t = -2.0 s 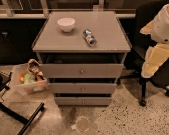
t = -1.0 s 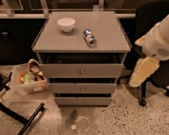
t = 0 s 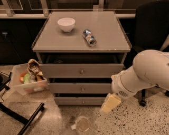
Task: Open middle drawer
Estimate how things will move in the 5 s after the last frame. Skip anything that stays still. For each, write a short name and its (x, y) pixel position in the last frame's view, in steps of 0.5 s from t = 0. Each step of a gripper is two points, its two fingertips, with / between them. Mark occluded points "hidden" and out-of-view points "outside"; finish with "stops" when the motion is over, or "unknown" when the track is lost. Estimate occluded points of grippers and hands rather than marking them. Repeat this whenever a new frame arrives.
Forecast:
robot gripper: (111, 77)/(103, 112) (104, 82)/(96, 114) (98, 86)/(90, 115) (95, 87)/(86, 114) (93, 85)/(84, 112) (91, 84)/(82, 109) (84, 82)/(77, 104) (80, 80)/(73, 102) (78, 80)/(71, 100) (77, 81)/(71, 97) (76, 81)/(71, 95)

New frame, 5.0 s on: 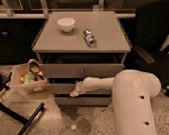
gray drawer with knob: (82, 86) (82, 87) (82, 88) (82, 89) (82, 90) (82, 90) (82, 90) (82, 90) (82, 90) (82, 92) (82, 94)
robot gripper: (76, 81)/(71, 95) (76, 82)/(72, 94) (75, 84)/(72, 93) (75, 87)/(74, 93) (80, 91)/(77, 103) (83, 88)/(77, 108) (84, 87)/(77, 110) (84, 88)/(77, 110) (84, 89)/(78, 109) (83, 93)/(80, 103) (83, 97)/(81, 103)

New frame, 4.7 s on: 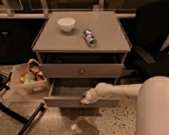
gray drawer with knob: (82, 93) (82, 95) (82, 95) (82, 95) (82, 96) (82, 96) (82, 97) stops
robot gripper: (83, 95)/(81, 101) (83, 98)/(81, 104) (82, 98)/(81, 105) (82, 99)/(81, 106) (85, 99)/(81, 112) (89, 100)/(83, 121) (91, 101)/(84, 122) (92, 102)/(86, 118) (92, 102)/(87, 113) stops

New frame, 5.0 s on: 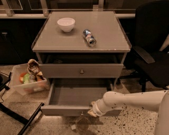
robot gripper: (92, 103)/(88, 112) (91, 104)/(88, 112) (91, 104)/(88, 111) (90, 106)/(88, 110) (89, 108)/(88, 110) (87, 100)/(84, 114) (87, 95)/(83, 121) (88, 94)/(85, 126) (90, 99)/(87, 128) (90, 104)/(86, 129) (89, 106)/(87, 124)

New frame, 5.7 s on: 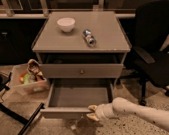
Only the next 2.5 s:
robot gripper: (88, 107)/(87, 115) (88, 108)/(88, 114) (88, 109)/(88, 114) (88, 109)/(88, 114) (87, 110)/(87, 114) (87, 112)/(86, 114)

